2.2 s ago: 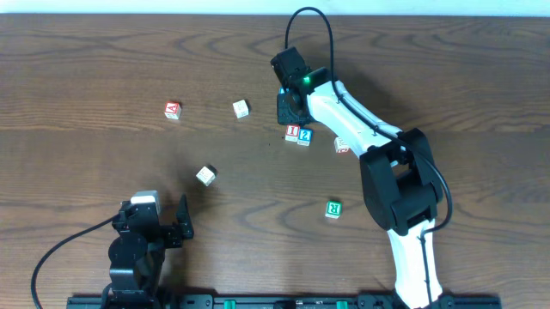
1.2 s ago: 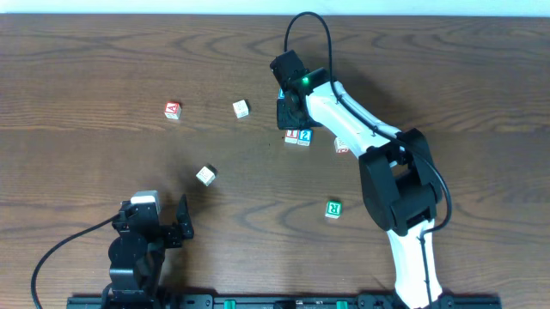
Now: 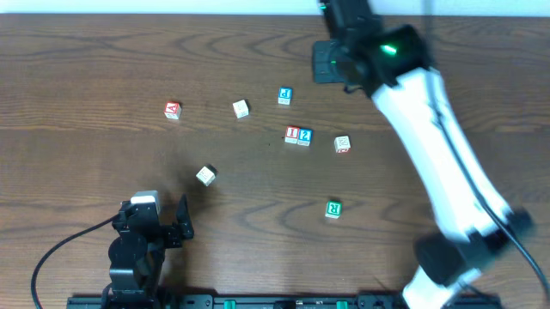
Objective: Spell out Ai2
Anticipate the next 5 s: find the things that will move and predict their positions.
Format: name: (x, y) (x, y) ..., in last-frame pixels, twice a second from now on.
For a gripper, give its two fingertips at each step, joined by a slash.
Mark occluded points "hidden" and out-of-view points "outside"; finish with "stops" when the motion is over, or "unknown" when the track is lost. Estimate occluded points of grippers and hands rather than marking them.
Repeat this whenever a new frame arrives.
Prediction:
robot's left gripper: (141, 199)/(183, 197) (141, 199)/(183, 197) (141, 199)/(183, 197) (141, 199)/(183, 197) (162, 199)/(200, 200) (165, 195)/(201, 195) (149, 173)/(189, 167) (152, 105)/(192, 99) (149, 97)/(187, 90) (145, 113)/(167, 84) (155, 111)/(172, 78)
robot's right gripper: (330, 63)/(330, 63) (385, 142)/(385, 142) (368, 179)/(419, 179) (364, 188)/(414, 186) stops

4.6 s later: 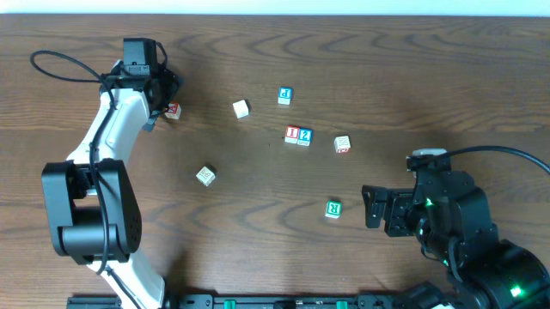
robot's left gripper: (148, 113)/(169, 83) (157, 111)/(173, 78) (166, 111)/(178, 75) (166, 117)/(177, 82) (171, 128)/(183, 96) (167, 123)/(178, 96) (168, 120)/(177, 97) (172, 122)/(180, 102) (171, 121)/(179, 104) (171, 119)/(176, 108) (170, 116)/(175, 108)

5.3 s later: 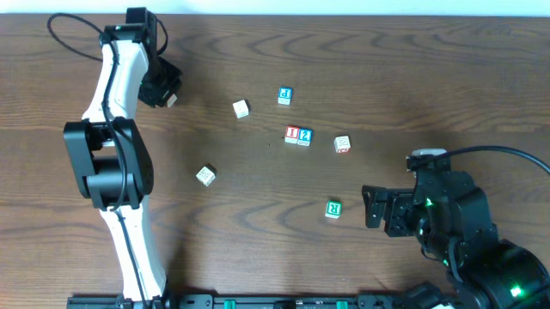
red letter A block: (169, 98) (225, 101) hidden (267, 118) (272, 126) (272, 129) stops
robot's left gripper: (167, 102)/(173, 95) (221, 105)/(230, 103) (254, 110)/(264, 111) (263, 119)/(272, 120) (268, 129)/(278, 129) (267, 132)/(277, 133) (267, 136)/(277, 137) (266, 134)/(280, 136) (266, 132)/(282, 134) (269, 123)/(287, 126) (257, 107)/(276, 108)

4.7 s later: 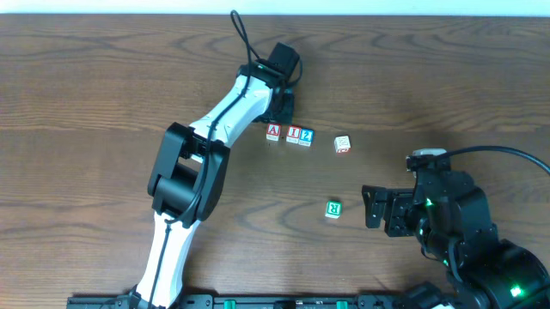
robot's left gripper: (265, 115)/(285, 117) (263, 98)/(265, 98) (253, 118)/(254, 118) (269, 127)/(269, 127) (274, 126)/(275, 126) (263, 127)/(264, 127) (226, 91)/(227, 91) (222, 163)/(224, 163) (189, 181)/(248, 190) (182, 172)/(241, 185) (63, 168)/(132, 160)

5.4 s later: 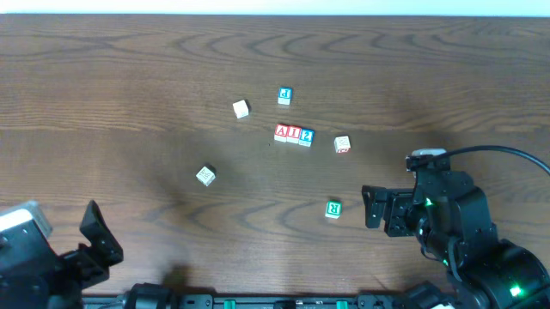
robot's left gripper: (28, 224)/(94, 202) (79, 229)/(129, 209) (111, 210)/(153, 195) (120, 213)/(160, 198) stops
robot's right gripper: (364, 189)/(413, 187) (363, 189)/(413, 187) (363, 189)/(413, 187) (363, 189)/(413, 187) (363, 189)/(413, 187) (363, 189)/(413, 187) (377, 170)/(430, 165) (393, 190)/(442, 191) (389, 199)/(435, 200) stops

